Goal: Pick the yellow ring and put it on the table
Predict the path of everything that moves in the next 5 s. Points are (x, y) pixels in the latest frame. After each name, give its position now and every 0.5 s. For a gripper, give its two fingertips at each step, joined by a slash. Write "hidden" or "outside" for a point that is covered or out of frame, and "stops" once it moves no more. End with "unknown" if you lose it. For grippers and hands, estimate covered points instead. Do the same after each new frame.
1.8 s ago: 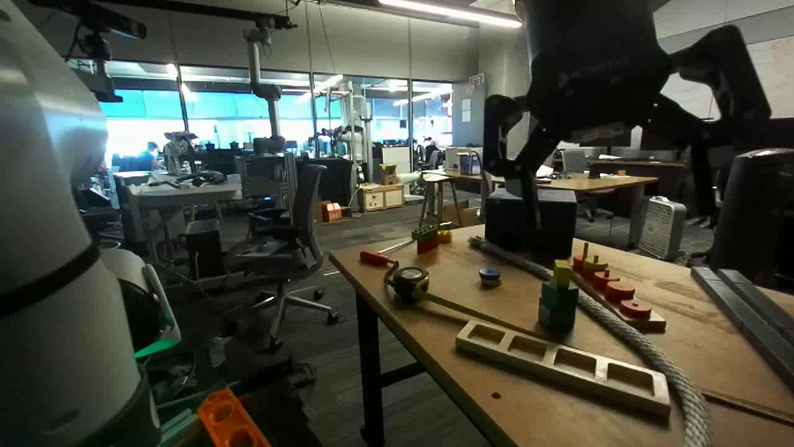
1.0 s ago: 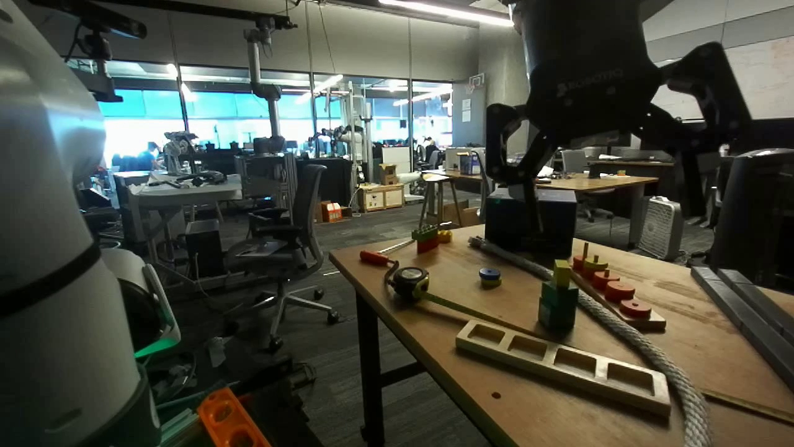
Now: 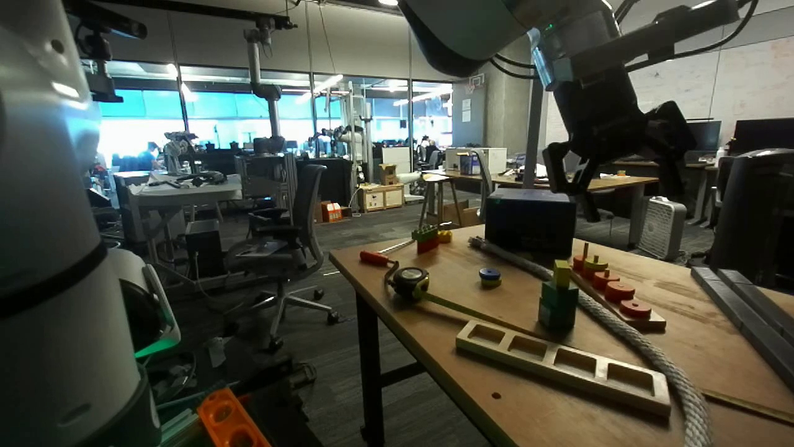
gripper: (673, 197)/(597, 222) (675, 216)/(609, 233) (659, 230)/(597, 238) (644, 255)/(587, 259) (631, 261)/(578, 263) (622, 264)/(571, 264) (619, 267)/(569, 267) (620, 267)/(570, 266) (621, 265)/(571, 264) (610, 268)/(582, 268) (607, 268)/(585, 268)

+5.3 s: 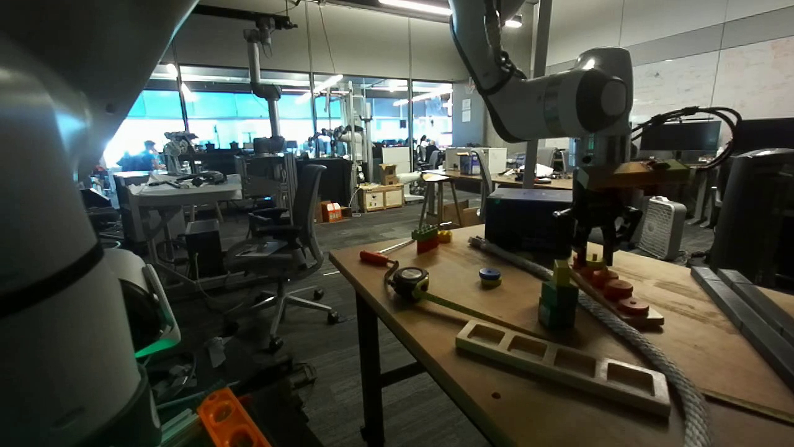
yellow ring: (594, 264) (599, 263) (604, 263) (602, 257) (586, 251) (544, 262) (512, 266) (506, 274) stops
blue ring: (489, 273) (489, 273) (489, 273) (489, 273) (489, 273) (489, 273) (489, 273) (485, 277) (475, 286) stops
gripper: (606, 266)/(583, 267) (608, 265)/(585, 266) (620, 271)/(596, 270) (613, 265)/(589, 263) (605, 253)/(581, 252) (550, 269)/(529, 266) (517, 272)/(498, 269) (518, 278)/(492, 274) (533, 270)/(489, 265) (556, 209)/(504, 212) (542, 128)/(486, 144)

